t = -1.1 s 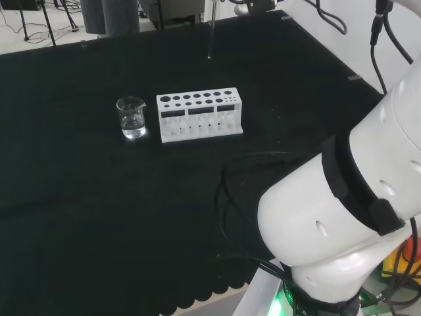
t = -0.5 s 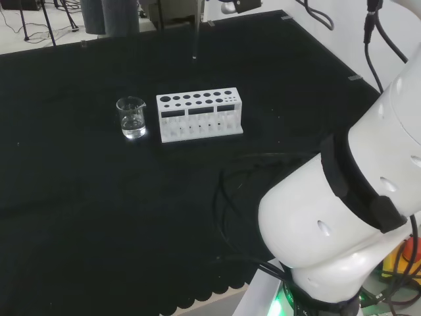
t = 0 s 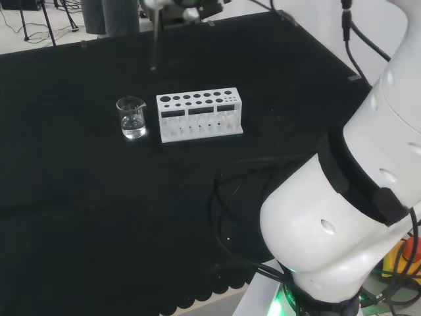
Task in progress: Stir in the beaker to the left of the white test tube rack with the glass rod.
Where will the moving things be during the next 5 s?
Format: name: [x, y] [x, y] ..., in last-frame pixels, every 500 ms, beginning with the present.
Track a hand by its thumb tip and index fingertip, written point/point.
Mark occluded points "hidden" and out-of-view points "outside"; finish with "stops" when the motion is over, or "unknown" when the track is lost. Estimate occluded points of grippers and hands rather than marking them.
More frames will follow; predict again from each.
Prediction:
glass rod: [156, 27] [132, 43] [129, 50] [127, 57] [129, 63] [129, 70] [127, 79] [126, 86] [128, 85] [135, 85] [133, 88]
five-fingered robot hand: [156, 2]/[152, 0] [130, 16]/[126, 7] [127, 23]/[122, 14] [126, 30]/[121, 21] [127, 35]/[122, 26] [127, 43]/[122, 34] [125, 52]/[120, 43] [124, 60]/[119, 51] [126, 60]/[121, 51] [133, 59]/[129, 51] [130, 62]/[125, 53]

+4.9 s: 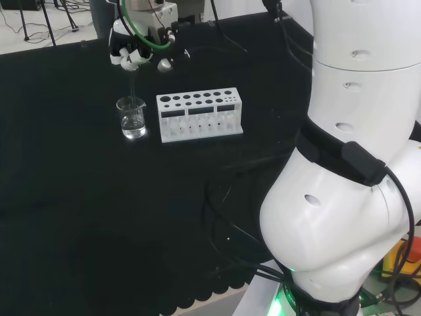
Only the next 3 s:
glass rod: [132, 88] [134, 88] [135, 88] [130, 90] [121, 91] [129, 89] [128, 91]
five-fingered robot hand: [130, 62]/[125, 53] [131, 62]/[127, 53] [133, 62]/[129, 53] [127, 65]/[122, 57] [117, 66]/[112, 58] [126, 63]/[121, 55] [126, 66]/[122, 57]

